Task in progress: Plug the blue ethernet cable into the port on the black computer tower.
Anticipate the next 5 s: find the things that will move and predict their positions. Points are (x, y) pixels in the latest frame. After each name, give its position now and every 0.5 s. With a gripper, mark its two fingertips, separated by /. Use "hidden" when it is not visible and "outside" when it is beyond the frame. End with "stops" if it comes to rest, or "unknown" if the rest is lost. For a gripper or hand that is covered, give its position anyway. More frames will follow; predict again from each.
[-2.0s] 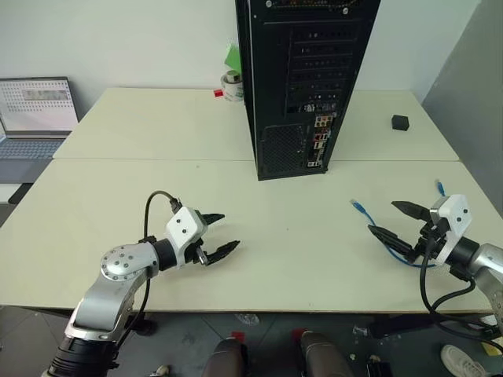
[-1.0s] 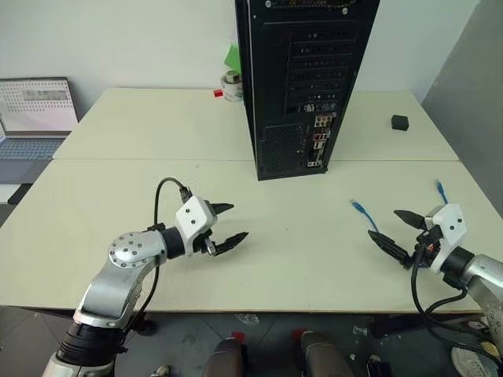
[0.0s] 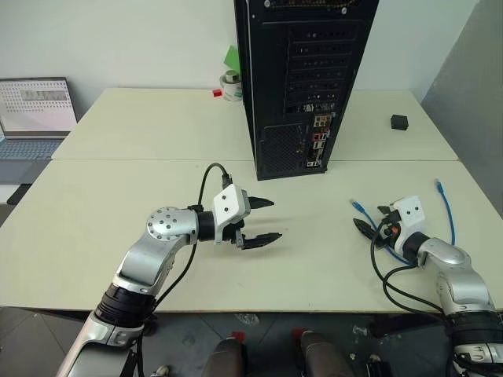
blue ethernet cable: (413, 234) (407, 233) (387, 236) (364, 242) (365, 244) (365, 245) (365, 245) (363, 242) (361, 239) (360, 238) (365, 225)
left gripper: (275, 203)/(283, 235) (275, 202)/(282, 234) (277, 206)/(282, 237) (282, 216)/(283, 246) (282, 223)/(282, 244) (282, 229)/(281, 242) (283, 232)/(280, 239) (281, 225)/(278, 232) (279, 217)/(276, 225) (278, 214)/(275, 223) (255, 182)/(268, 207)
right gripper: (377, 207)/(353, 218) (357, 207)/(350, 213) (325, 215)/(324, 220) (296, 229)/(295, 237) (301, 223)/(299, 236) (306, 217)/(302, 235) (306, 215)/(300, 233) (298, 217)/(293, 230) (290, 220)/(287, 227) (286, 221)/(284, 225) (302, 189)/(300, 194)

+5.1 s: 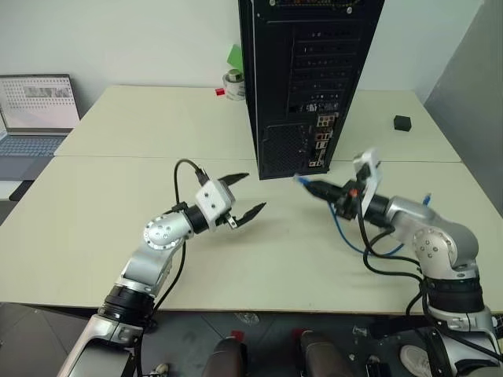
blue ethernet cable: (366, 221) (374, 201) stops
left gripper: (250, 174)/(266, 203) (239, 148)/(264, 170) (247, 146)/(273, 169) (256, 152)/(282, 174) (259, 156)/(286, 178) stops
right gripper: (307, 181)/(304, 186) (318, 141)/(316, 145) stops

